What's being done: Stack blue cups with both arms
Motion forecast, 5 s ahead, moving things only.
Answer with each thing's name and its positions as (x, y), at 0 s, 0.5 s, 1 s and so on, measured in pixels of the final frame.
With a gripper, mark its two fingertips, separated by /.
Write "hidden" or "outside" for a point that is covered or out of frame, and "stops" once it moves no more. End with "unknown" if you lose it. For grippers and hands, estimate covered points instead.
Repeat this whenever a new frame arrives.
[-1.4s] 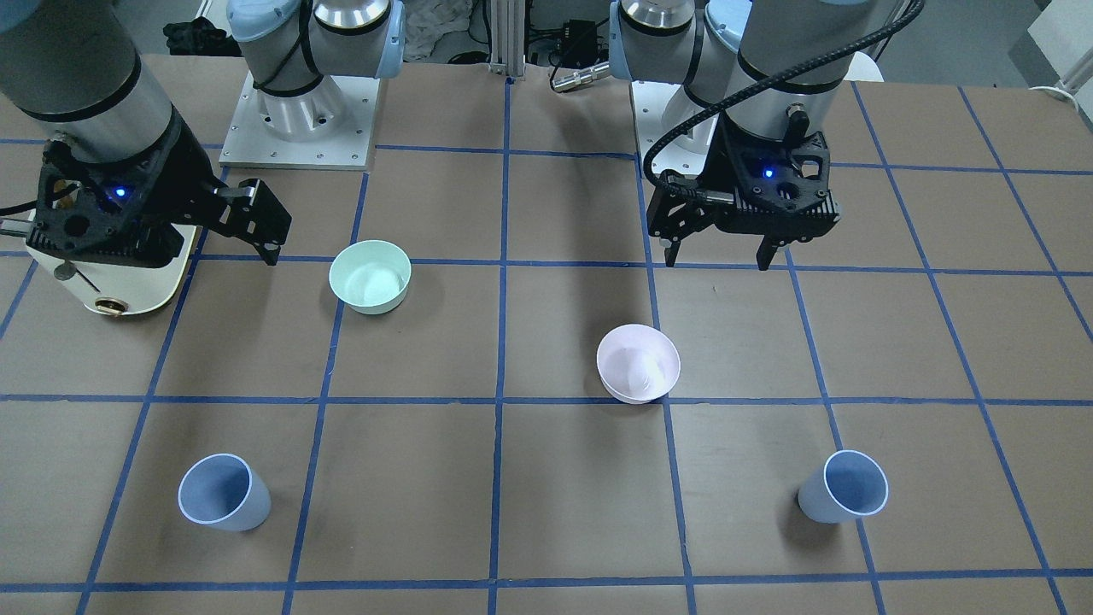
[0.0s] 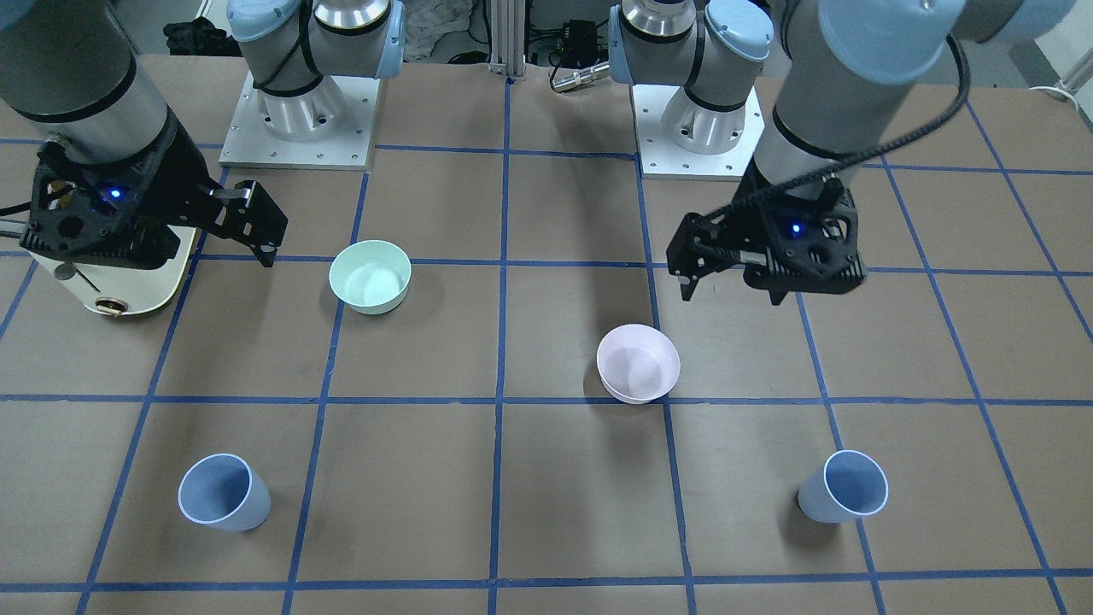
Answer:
blue cup: (224, 492) (224, 492) (224, 492) (224, 492) (224, 492) (224, 492) (218, 477) (211, 459) (244, 431) (370, 384) (457, 372)
blue cup: (842, 487) (842, 487) (842, 487) (792, 487) (723, 488) (654, 488) (593, 473) (533, 455) (489, 442) stops
robot's left gripper: (768, 302)/(687, 297) (838, 424)/(763, 401) (857, 477)/(796, 452) (839, 487)/(814, 477) (804, 493)/(801, 492) (649, 486)/(645, 485) (495, 437)/(491, 437) (487, 438)/(456, 436) (564, 417)/(491, 420) (638, 274)/(557, 280) (699, 230)/(621, 235)
robot's right gripper: (269, 260)/(181, 252) (258, 269)/(169, 259) (203, 380)/(118, 369) (211, 457)/(134, 446) (213, 475)/(141, 462) (223, 479)/(157, 467) (199, 473)/(192, 472) (186, 468)/(182, 467) (196, 423)/(191, 422) (349, 371)/(344, 370) (443, 355)/(438, 353)

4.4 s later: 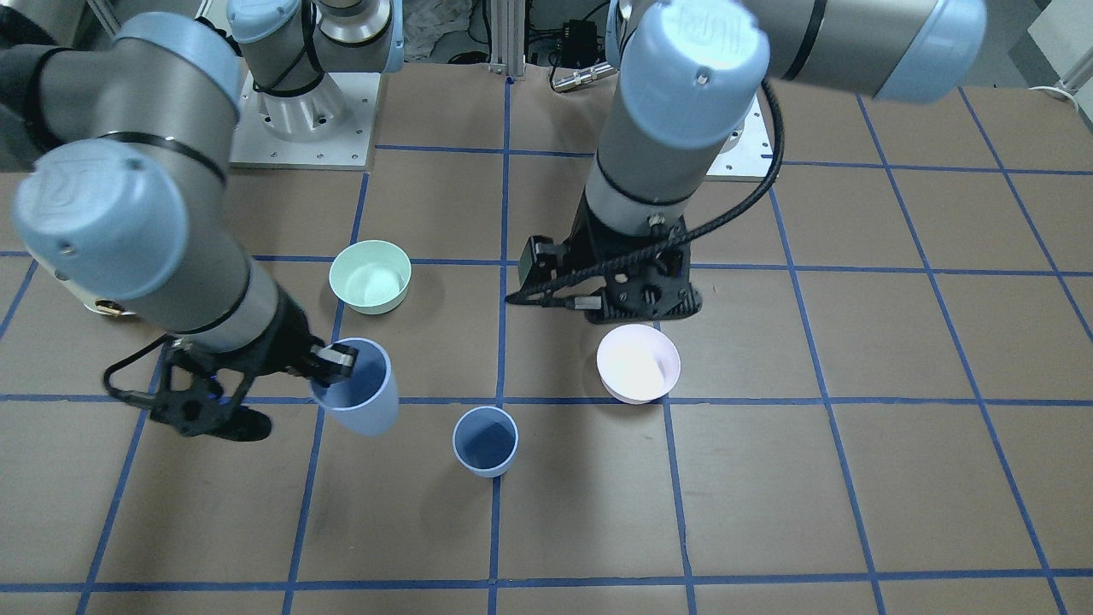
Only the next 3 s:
blue cup: (357, 386) (444, 374) (484, 379) (485, 399) (482, 421) stops
robot's left gripper: (626, 296)/(546, 302) (692, 227)/(614, 233) (725, 272)/(645, 275) (729, 280)/(649, 283) (728, 277)/(649, 281) (726, 274)/(648, 278) (727, 266)/(648, 271)
robot's right gripper: (323, 378)/(318, 377) (437, 353)/(433, 352) (457, 371)/(453, 370) (460, 383)/(456, 382) (480, 396)/(429, 381) (419, 399)/(345, 376) (333, 343)/(249, 330)

